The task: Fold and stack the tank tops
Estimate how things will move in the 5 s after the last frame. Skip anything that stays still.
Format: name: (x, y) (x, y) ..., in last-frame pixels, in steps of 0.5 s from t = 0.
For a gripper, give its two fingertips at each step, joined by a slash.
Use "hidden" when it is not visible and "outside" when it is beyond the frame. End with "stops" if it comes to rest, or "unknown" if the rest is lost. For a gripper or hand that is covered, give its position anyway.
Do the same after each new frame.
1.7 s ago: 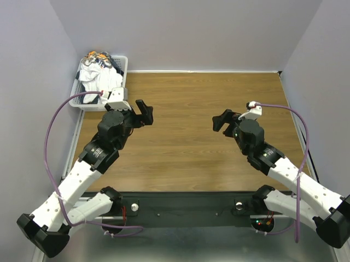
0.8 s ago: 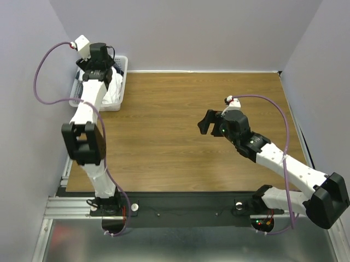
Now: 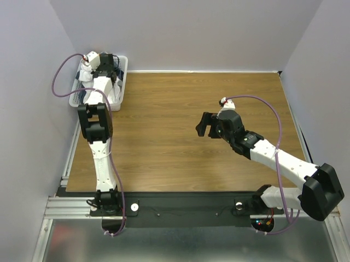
white printed tank top with navy trim: (101, 78) (126, 71) (152, 64) (175, 63) (186, 105) (186, 108) (186, 109) (188, 114) (199, 117) stops
robot's left gripper: (104, 81)/(104, 81) (98, 61)/(98, 61) (109, 34)/(109, 34) (172, 38)/(172, 38) (162, 119)/(171, 114) (150, 118)/(159, 112) (152, 122)/(160, 117) (152, 123)/(152, 123) (160, 131)/(164, 130) (185, 148)/(193, 146) (190, 140)/(191, 140)
robot's right gripper: (197, 127)/(213, 127) (196, 127)/(213, 127) (196, 119)/(213, 120) (210, 105)/(228, 107) (206, 125)/(222, 127) (184, 137)/(197, 139) (176, 128)/(184, 130) (200, 118)/(201, 118) (218, 122)/(227, 126) (221, 132)/(231, 136) (215, 134)/(223, 136)

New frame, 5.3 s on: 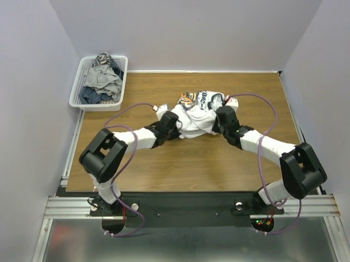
white printed tank top with navy trim: (200, 114) (197, 109) (191, 136) (191, 136) (191, 136) (191, 136) (190, 131) (197, 122) (198, 121) (199, 121) (207, 113)
robot's left gripper: (178, 132)/(179, 132) (155, 104)/(155, 104) (150, 132)/(160, 128) (139, 145)/(144, 142) (139, 148)/(145, 144) (143, 140)/(148, 137) (149, 124)/(150, 124) (160, 137)/(166, 135) (163, 159)/(170, 156) (169, 149)/(172, 147) (164, 112)/(164, 112)
robot's right gripper: (215, 123)/(215, 123) (227, 95)/(227, 95) (230, 121)/(244, 125) (231, 135)/(245, 139) (227, 148)/(240, 153) (232, 160)/(237, 163) (231, 113)/(231, 113) (226, 77)/(226, 77) (225, 75)/(225, 75) (227, 78)/(227, 78) (246, 70)/(246, 70)

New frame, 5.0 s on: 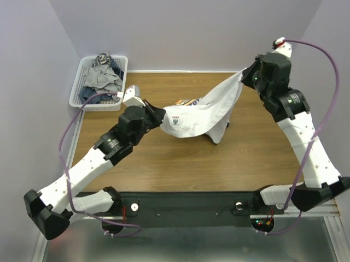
white printed tank top with navy trim: (207, 113) (201, 120) (195, 126) (195, 126) (195, 126) (195, 126) (202, 110) (206, 91) (194, 98) (191, 86) (184, 47)
robot's left gripper: (164, 112)/(164, 112) (152, 126)/(152, 126) (153, 127)/(159, 123) (146, 150)/(150, 147) (152, 148)/(157, 145) (160, 146)/(161, 145) (151, 123)/(151, 123) (117, 71)/(117, 71) (81, 46)/(81, 46) (142, 17)/(142, 17) outside
robot's right gripper: (246, 70)/(246, 70) (237, 92)/(237, 92) (237, 105)/(237, 105) (241, 113)/(241, 113) (241, 114)/(241, 114) (242, 114)/(242, 114) (248, 106)/(248, 106) (298, 48)/(298, 48) (347, 27)/(347, 27) (251, 22)/(251, 22) outside

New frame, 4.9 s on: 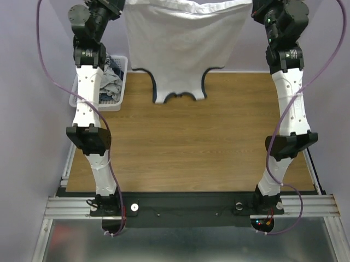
white printed tank top with navy trim: (183, 43) (189, 63) (186, 108) (185, 120) (185, 122) (185, 123) (186, 122) (197, 121) (198, 123) stops
robot's left gripper: outside (130, 52)/(130, 52) (146, 134)/(146, 134) (145, 150)/(145, 150) (142, 153)/(147, 148) (143, 135)/(146, 132) (157, 138)/(159, 136) (173, 132)/(175, 130) (166, 144)/(169, 141) (144, 97)/(148, 94) (145, 107)/(150, 105)
robot's right gripper: outside (255, 54)/(255, 54) (237, 140)/(237, 140) (242, 149)/(244, 150) (239, 141)/(244, 145) (229, 142)/(234, 146) (229, 129)/(234, 133) (245, 119)/(249, 124) (245, 121)/(251, 127) (195, 134)/(202, 135) (157, 164)/(164, 162)

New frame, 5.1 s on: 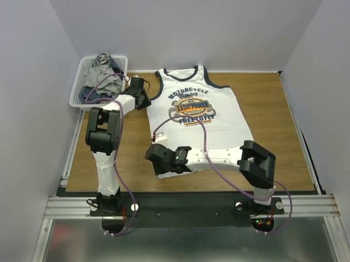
white printed tank top with navy trim: (198, 124) (198, 124) (198, 124) (198, 124) (199, 125) (200, 125) (200, 126) (191, 128) (194, 128) (197, 128) (199, 129)
robot's left gripper: (145, 107)/(149, 105) (144, 107)/(149, 105) (143, 108)/(148, 106) (144, 109)/(148, 107) (144, 110)/(149, 108) (145, 109)/(150, 107) (147, 108)/(147, 108) (139, 104)/(139, 104) (149, 99)/(149, 99) (164, 98)/(164, 98) (171, 101)/(171, 101)
robot's right gripper: (156, 168)/(163, 165) (156, 174)/(162, 172) (163, 175)/(163, 175) (168, 174)/(168, 174) (167, 173)/(167, 173) (170, 173)/(170, 173) (170, 176)/(170, 176) (157, 189)/(157, 189) (167, 175)/(167, 175) (185, 173)/(185, 173) (193, 175)/(193, 175)

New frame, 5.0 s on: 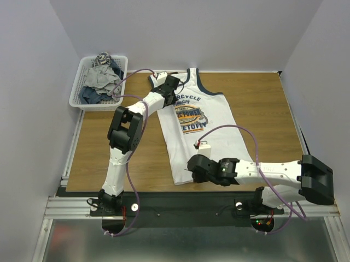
white printed tank top with navy trim: (199, 129) (200, 129) (200, 129) (198, 128) (192, 129) (187, 130) stops
robot's left gripper: (171, 101)/(171, 101) (171, 101)/(173, 101) (168, 102)/(176, 99) (162, 100)/(165, 98) (163, 99)/(166, 99) (159, 97)/(165, 95) (159, 77)/(168, 74) (193, 136)/(200, 136) (215, 159)/(222, 161) (223, 165)/(230, 168) (227, 175)/(235, 179)
robot's right gripper: (193, 175)/(193, 175) (196, 175)/(197, 175) (200, 174)/(206, 173) (179, 170)/(184, 168) (163, 174)/(168, 172) (149, 172)/(158, 168) (184, 115)/(194, 116) (222, 105)/(229, 108) (219, 105)/(225, 108) (219, 104)/(222, 106) (220, 105)/(221, 106)

